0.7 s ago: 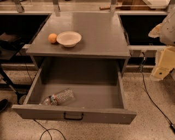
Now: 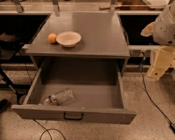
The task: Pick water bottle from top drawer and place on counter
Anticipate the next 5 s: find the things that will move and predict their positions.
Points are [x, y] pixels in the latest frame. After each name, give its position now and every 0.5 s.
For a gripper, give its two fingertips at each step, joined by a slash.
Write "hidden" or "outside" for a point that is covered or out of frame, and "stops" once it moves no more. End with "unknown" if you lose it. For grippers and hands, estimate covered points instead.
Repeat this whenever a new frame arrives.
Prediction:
clear plastic water bottle: [58, 98] [58, 98] [58, 98] [58, 98] [58, 98] [58, 98] [58, 98] [58, 98] [58, 99] [59, 98] [64, 92]
robot gripper with yellow fingers: [151, 79]/[142, 34] [120, 90]/[100, 43] [91, 95]/[69, 57] [72, 96]/[52, 69] [73, 97]/[52, 71] [74, 99]/[54, 75] [75, 101]/[56, 78] [74, 103]/[56, 83] [71, 102]/[58, 88] [69, 99]/[62, 91] [75, 92]/[69, 84]

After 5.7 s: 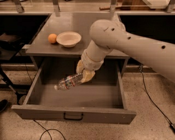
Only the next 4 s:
clear plastic water bottle: [71, 81] [84, 66] [94, 54] [105, 47] [106, 45] [103, 45] [100, 43] [99, 41] [98, 42]
robot gripper with yellow fingers: [83, 81]/[78, 73] [96, 67]/[90, 58] [105, 56]/[100, 46] [114, 49]/[110, 41] [115, 48]/[112, 41] [112, 49]/[110, 42] [109, 48]/[107, 40] [107, 46]/[105, 38] [105, 46]/[104, 38]

